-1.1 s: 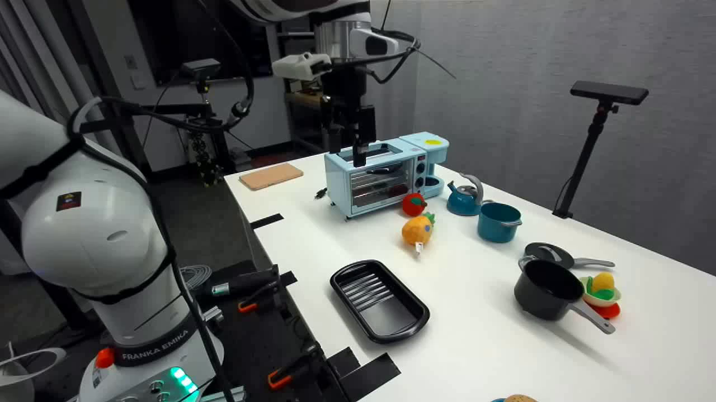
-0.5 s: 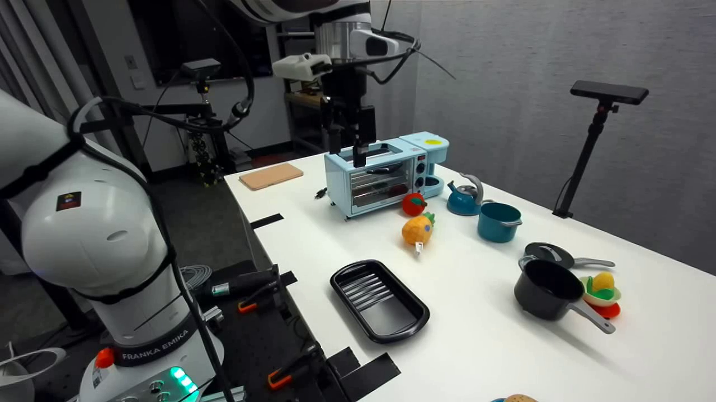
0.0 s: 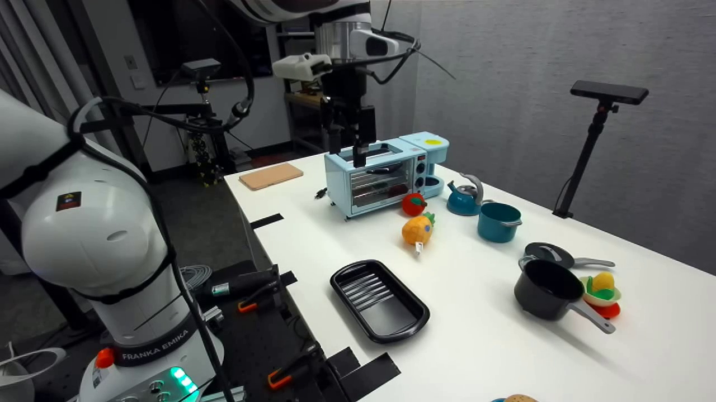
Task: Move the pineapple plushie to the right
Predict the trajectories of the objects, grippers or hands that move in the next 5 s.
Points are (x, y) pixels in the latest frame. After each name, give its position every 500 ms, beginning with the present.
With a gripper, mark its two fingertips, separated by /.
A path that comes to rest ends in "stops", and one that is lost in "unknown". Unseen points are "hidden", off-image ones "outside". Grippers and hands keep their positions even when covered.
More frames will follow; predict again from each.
gripper: (359, 166)/(336, 153) (359, 166)/(336, 153) (359, 166)/(336, 154) (368, 167)/(344, 154) (388, 172)/(363, 161) (413, 197)/(387, 186) (432, 214)/(406, 203) (430, 216)/(405, 205) (430, 216)/(405, 205) (440, 215)/(413, 207) (430, 216)/(406, 209)

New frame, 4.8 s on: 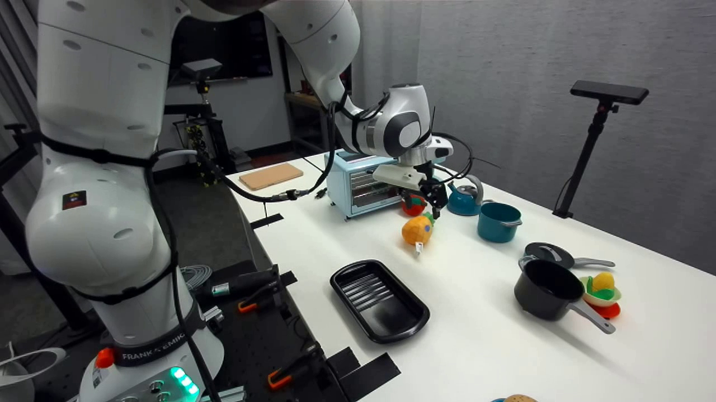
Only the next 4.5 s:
orange pineapple plushie: (418, 230) (418, 230) (418, 230) (418, 230) (419, 230) (419, 231) (429, 227) (456, 219) (484, 235) (477, 249)
gripper: (436, 217)/(410, 208) (421, 220)/(398, 213) (425, 216)/(403, 210) (430, 214)/(408, 210) (429, 221)/(407, 217) (425, 226)/(412, 224) (426, 223)/(423, 222) (453, 216)/(450, 215) (485, 231)/(483, 229) (473, 248)/(471, 245)

